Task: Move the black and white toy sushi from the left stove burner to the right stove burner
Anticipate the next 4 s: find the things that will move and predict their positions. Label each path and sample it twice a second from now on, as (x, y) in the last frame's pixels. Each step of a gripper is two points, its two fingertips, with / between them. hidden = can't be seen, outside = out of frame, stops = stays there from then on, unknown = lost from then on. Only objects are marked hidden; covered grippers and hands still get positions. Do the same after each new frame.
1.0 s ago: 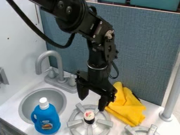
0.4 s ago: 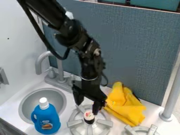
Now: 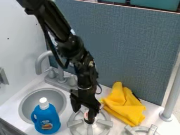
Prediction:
black and white toy sushi: (89, 118) (89, 117) (88, 115) (103, 106) (130, 120) hidden hidden hidden hidden
black robot gripper: (76, 112)/(91, 121) (77, 115)/(91, 123) (79, 116)/(90, 121) (95, 106)/(105, 113) (123, 120)/(132, 127) (136, 130)/(146, 134) (137, 134)/(147, 134) (137, 134)/(151, 134) (132, 134)/(152, 134)

